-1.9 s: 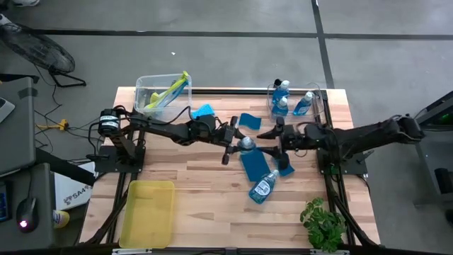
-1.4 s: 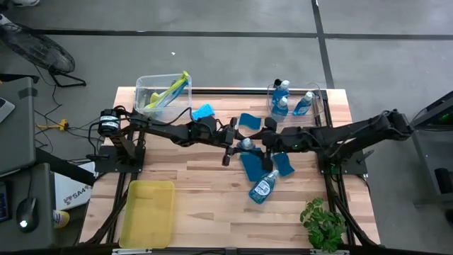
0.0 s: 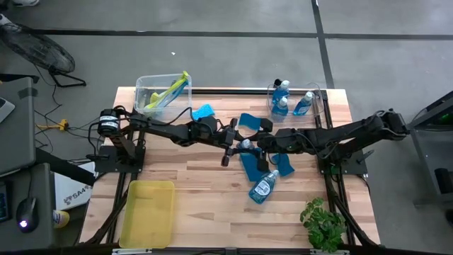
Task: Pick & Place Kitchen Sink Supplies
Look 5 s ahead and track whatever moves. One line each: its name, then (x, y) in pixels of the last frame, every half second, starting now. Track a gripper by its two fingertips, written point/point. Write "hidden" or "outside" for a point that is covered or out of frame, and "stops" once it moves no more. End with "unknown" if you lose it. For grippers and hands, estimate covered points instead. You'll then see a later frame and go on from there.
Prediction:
blue dish soap bottle: (246, 146) (243, 145) (243, 146) (246, 140) (260, 118) (281, 95) (298, 82) (300, 84) (298, 89) (292, 96) (289, 96)
robot's left gripper: (252, 142)/(251, 149) (250, 142)/(249, 149) (246, 144)/(244, 153) (242, 130)/(239, 150) (230, 128)/(228, 148) (226, 132)/(225, 151) (225, 135)/(225, 153) stops
robot's right gripper: (241, 150)/(242, 143) (240, 148)/(242, 140) (240, 146)/(241, 138) (243, 141)/(245, 134) (256, 116)/(260, 110) (281, 89)/(286, 84) (301, 71)/(308, 69) (305, 70)/(312, 69) (297, 76)/(304, 76) (292, 83)/(298, 83) (290, 84)/(296, 84)

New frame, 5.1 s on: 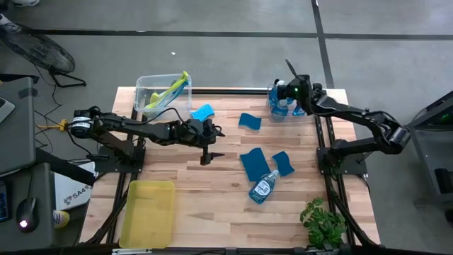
robot's right gripper: (289, 83)/(296, 83) (292, 79)/(298, 79) (290, 81)/(296, 79) (286, 84)/(293, 82) (286, 84)/(293, 82) (290, 77)/(298, 75) (289, 82)/(295, 78) (277, 102)/(282, 96) (272, 123)/(276, 115) (263, 151)/(265, 142) (258, 162)/(259, 152)

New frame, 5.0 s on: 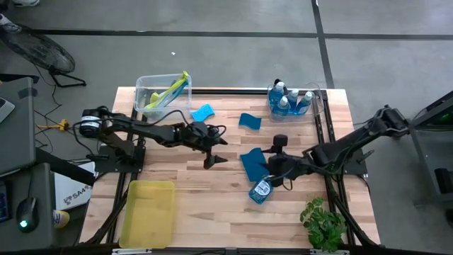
robot's left gripper: (228, 145)/(228, 161) (230, 147)/(229, 163) (230, 147)/(229, 163) (230, 148)/(229, 163) (230, 152)/(230, 165) (239, 167)/(239, 181) (260, 181)/(261, 194) (257, 186)/(261, 200) (257, 190)/(261, 203) stops
robot's right gripper: (258, 162)/(259, 152) (262, 172)/(260, 162) (269, 175)/(265, 166) (271, 180)/(267, 173) (277, 190)/(273, 184) (275, 186)/(271, 180) (275, 187)/(271, 182) (272, 186)/(267, 181) (269, 184)/(264, 178) stops

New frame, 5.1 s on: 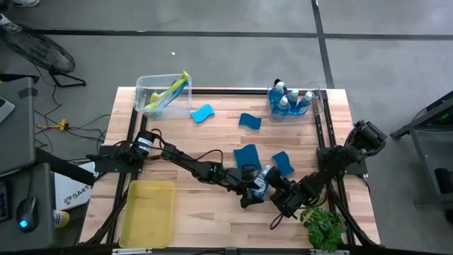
robot's right gripper: (268, 181)/(265, 177) (277, 177)/(275, 172) (279, 174)/(281, 168) (274, 179)/(277, 174) (269, 183)/(272, 179) (276, 181)/(277, 175) (280, 175)/(275, 168) (276, 172)/(269, 165) (272, 173)/(264, 166) (272, 174)/(267, 170) (273, 173)/(269, 169)

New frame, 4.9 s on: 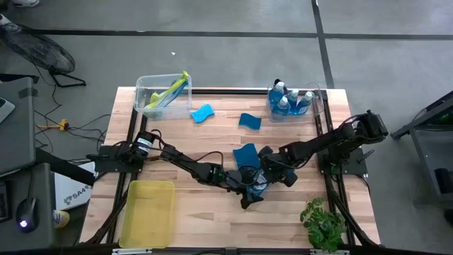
blue dish soap bottle: (261, 180) (265, 178) (267, 174) (270, 165) (274, 148) (279, 126) (285, 113) (289, 106) (295, 106) stops
robot's left gripper: (258, 184)/(262, 198) (263, 184)/(267, 199) (259, 178)/(265, 195) (259, 176)/(265, 194) (246, 174)/(253, 194) stops
robot's right gripper: (273, 174)/(268, 169) (278, 169)/(274, 164) (284, 159)/(280, 155) (284, 148)/(280, 144) (286, 144)/(282, 140) (292, 117)/(287, 113) (303, 99)/(298, 96) (307, 93)/(302, 90) (313, 93)/(307, 90) (318, 92)/(312, 89) (313, 95)/(307, 92)

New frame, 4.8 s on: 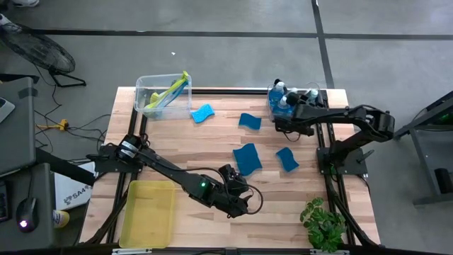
robot's left gripper: (243, 175)/(251, 194) (243, 176)/(251, 195) (243, 176)/(251, 195) (243, 176)/(251, 195) (244, 176)/(252, 195) (255, 171)/(261, 191) (264, 158)/(266, 178) (266, 156)/(266, 176) (240, 153)/(239, 173) (234, 146)/(232, 167) (234, 155)/(226, 174)
robot's right gripper: (316, 93)/(310, 91) (309, 96)/(303, 94) (309, 100)/(300, 95) (312, 94)/(305, 89) (320, 91)/(318, 83) (308, 121)/(310, 110) (308, 152)/(308, 144) (297, 155)/(296, 145) (296, 155)/(294, 146) (296, 163)/(299, 156) (285, 152)/(290, 146)

